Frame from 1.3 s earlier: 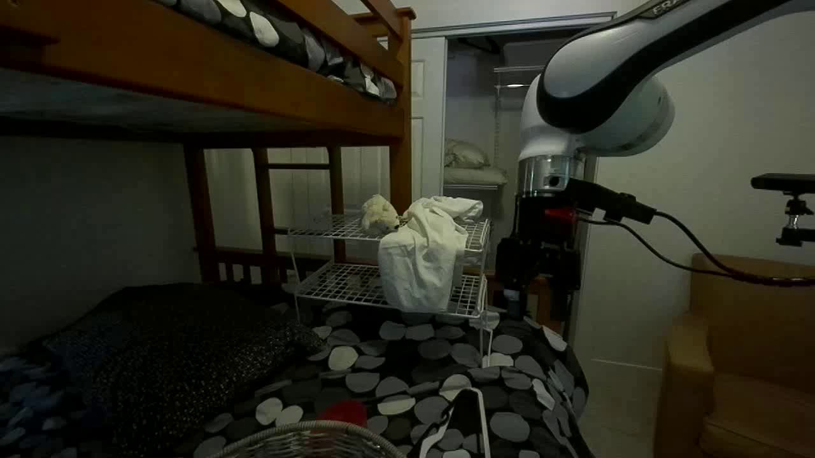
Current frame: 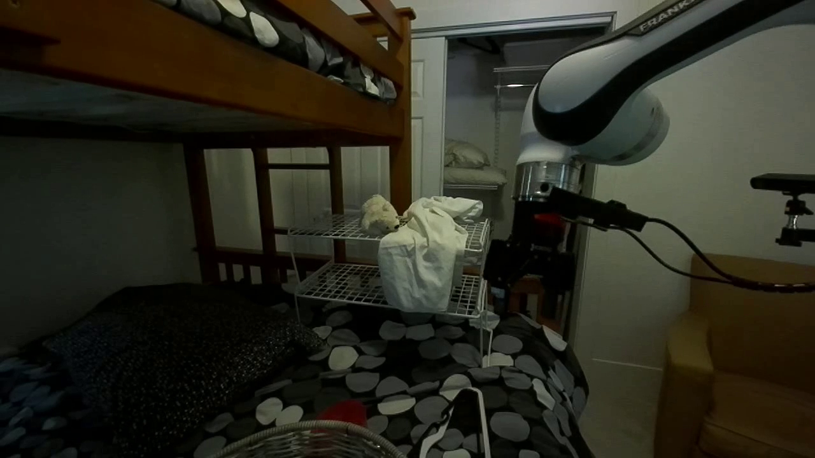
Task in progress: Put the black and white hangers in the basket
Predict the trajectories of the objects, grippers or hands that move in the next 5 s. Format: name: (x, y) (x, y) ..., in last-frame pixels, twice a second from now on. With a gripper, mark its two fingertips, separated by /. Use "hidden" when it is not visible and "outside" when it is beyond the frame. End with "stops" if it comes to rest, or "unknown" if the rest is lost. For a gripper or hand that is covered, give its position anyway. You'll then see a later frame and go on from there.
white clothes hanger: (461, 435) (461, 435) (461, 435) (459, 436) (457, 437) (457, 424) (462, 382) (466, 340) (440, 299) (371, 257) (324, 223)
black clothes hanger: (461, 430) (461, 430) (461, 430) (459, 431) (457, 432) (458, 415) (465, 364) (472, 313) (456, 269) (407, 236) (374, 209)
gripper: (546, 319)/(503, 317) (509, 362)/(465, 355) (483, 413)/(440, 402) (469, 420)/(428, 407) (448, 437)/(423, 429) (434, 430)/(427, 428) (451, 389)/(444, 387) (451, 314)/(445, 311) (438, 212)/(432, 207) (376, 171)/(370, 164) (365, 136)/(361, 127)

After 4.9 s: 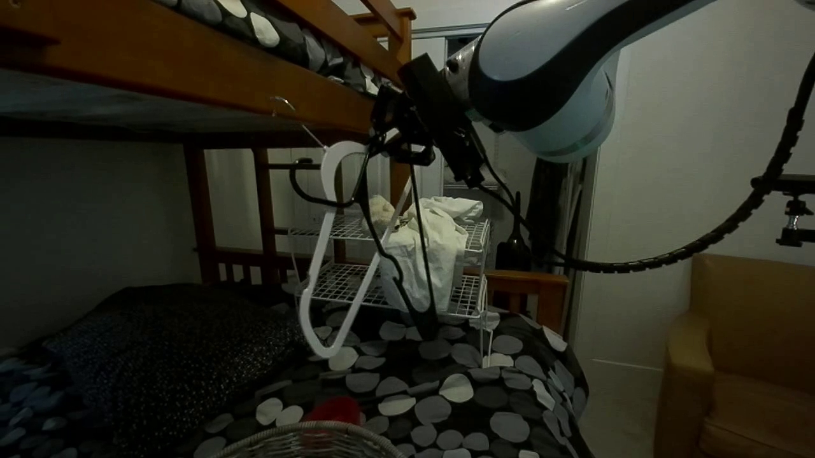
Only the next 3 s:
white clothes hanger: (346, 235) (261, 194) (172, 239) (186, 363) (232, 402) (290, 408) (347, 415)
black clothes hanger: (388, 219) (333, 187) (261, 229) (266, 369) (290, 412) (329, 415) (367, 419)
gripper: (369, 154)/(364, 147) (329, 97)/(326, 85) (265, 125)/(260, 111) (239, 243)/(232, 231) (310, 274)/(303, 267) (269, 323)/(229, 293) (356, 268)/(313, 225)

